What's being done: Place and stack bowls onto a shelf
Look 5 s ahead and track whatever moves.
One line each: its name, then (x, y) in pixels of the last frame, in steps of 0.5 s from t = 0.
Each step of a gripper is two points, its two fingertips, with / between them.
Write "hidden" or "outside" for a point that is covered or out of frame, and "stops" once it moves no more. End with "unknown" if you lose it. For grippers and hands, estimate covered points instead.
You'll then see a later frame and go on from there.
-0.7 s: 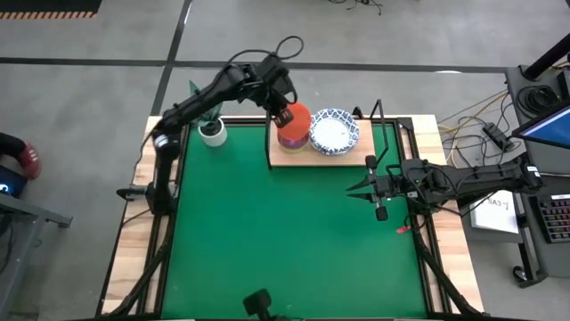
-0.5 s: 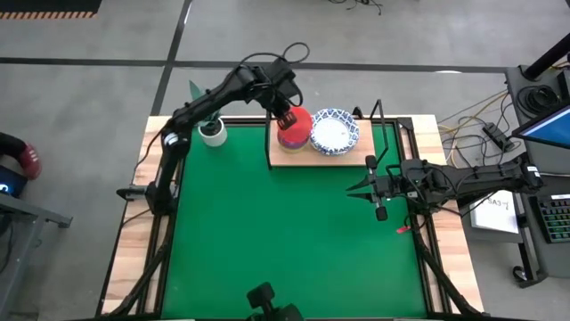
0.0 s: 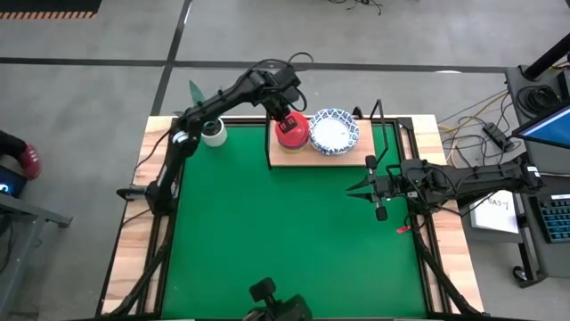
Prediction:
robot's left gripper: (284, 115)/(284, 115) (284, 115)/(286, 118) (288, 114)/(289, 116) (287, 118)/(287, 118) (293, 143)/(293, 143) (264, 179)/(264, 179) (224, 178)/(224, 178) (218, 182)/(218, 182) (221, 184)/(221, 184) stops
robot's right gripper: (347, 194)/(347, 191) (347, 194)/(347, 191) (347, 194)/(347, 191) (347, 194)/(347, 191) (353, 195)/(352, 192) (365, 192)/(365, 189) (374, 193)/(373, 190) (366, 198)/(366, 195) (359, 189)/(359, 187) stops

